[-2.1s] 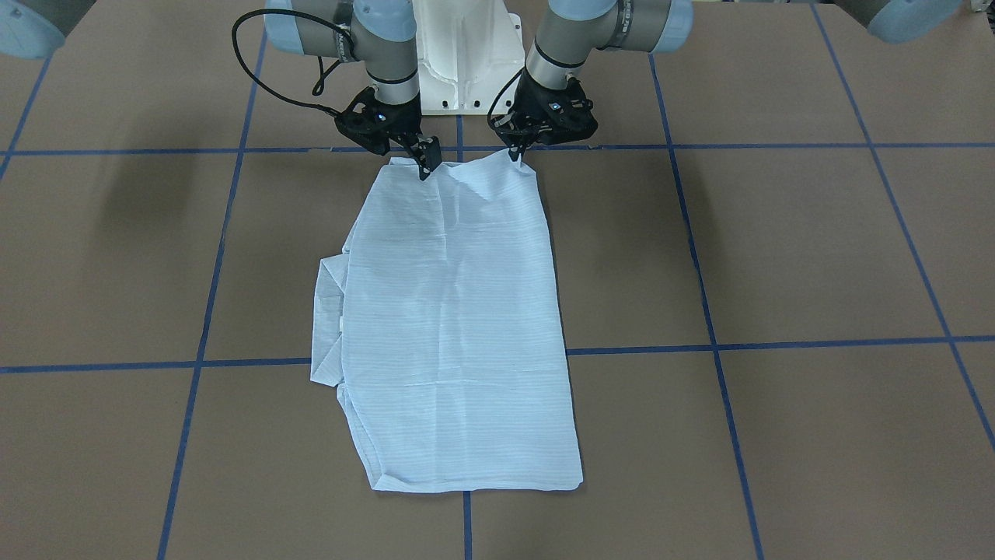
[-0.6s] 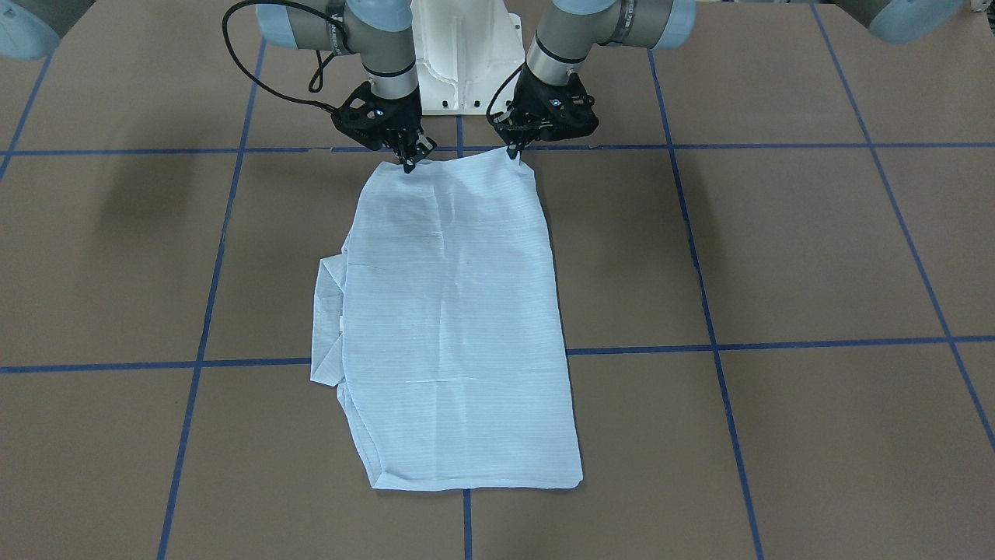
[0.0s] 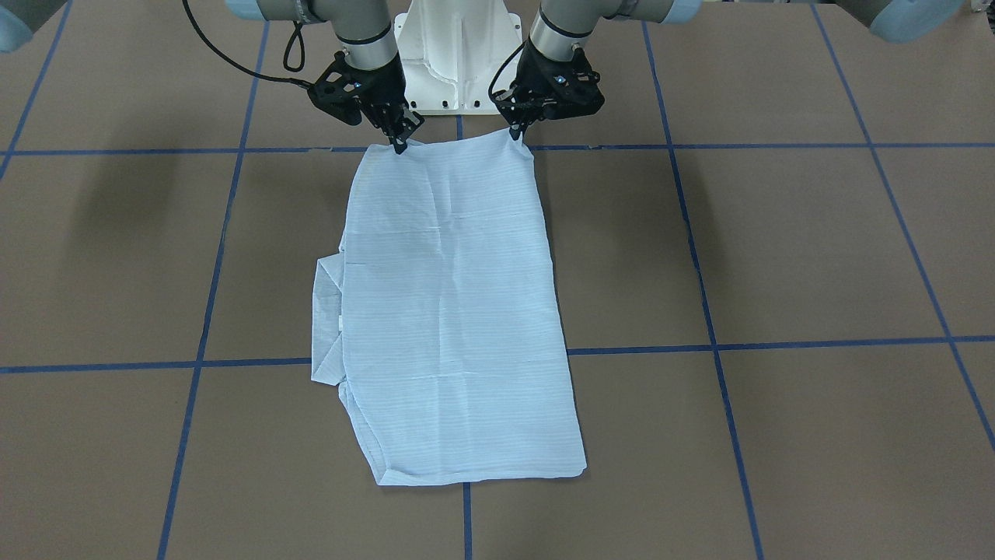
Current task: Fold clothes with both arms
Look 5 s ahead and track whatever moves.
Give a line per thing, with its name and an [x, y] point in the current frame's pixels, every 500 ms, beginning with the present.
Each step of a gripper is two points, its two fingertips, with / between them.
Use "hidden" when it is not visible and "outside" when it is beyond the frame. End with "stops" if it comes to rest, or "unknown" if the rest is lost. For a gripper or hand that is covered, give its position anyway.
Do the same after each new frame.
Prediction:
light blue shirt: [454, 319] [453, 273] [452, 240] [451, 232] [451, 237] [451, 262] [451, 272] [452, 279] stops
robot's left gripper: [515, 141]/[515, 141] [518, 109]/[518, 109] [519, 63]/[519, 63] [518, 74]/[518, 74] [527, 130]/[527, 130] [534, 201]/[533, 201] [546, 251]/[546, 251] [543, 271]/[542, 271] [541, 284]/[541, 284] [546, 304]/[546, 304] [546, 310]/[546, 311]
robot's right gripper: [401, 152]/[400, 152] [404, 114]/[403, 113] [409, 58]/[408, 58] [406, 90]/[405, 90] [411, 147]/[410, 147] [400, 205]/[399, 205] [408, 252]/[407, 252] [410, 296]/[409, 295] [424, 314]/[423, 314] [424, 316]/[423, 316] [417, 322]/[416, 322]

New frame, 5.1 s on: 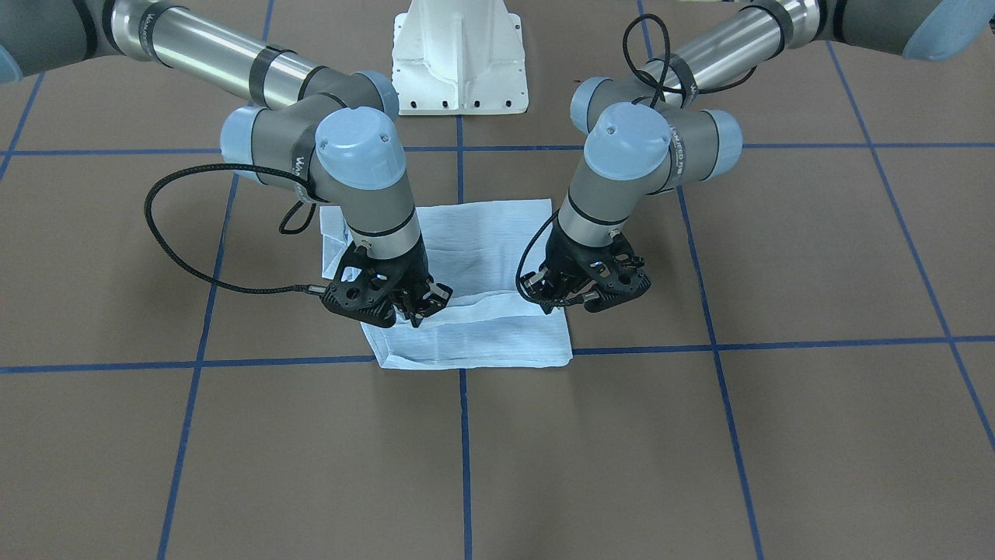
robot's left gripper: [546, 311]/[546, 311] [560, 305]/[531, 314] [587, 307]/[537, 324] [673, 316]/[617, 323] [832, 303]/[767, 297] [979, 265]/[909, 252] outside/[933, 233] outside/[938, 236] outside/[975, 235] outside outside
robot's right gripper: [416, 323]/[415, 322] [433, 326]/[403, 317] [442, 327]/[386, 312] [341, 346]/[276, 337] [124, 357]/[45, 363] outside outside outside outside outside outside

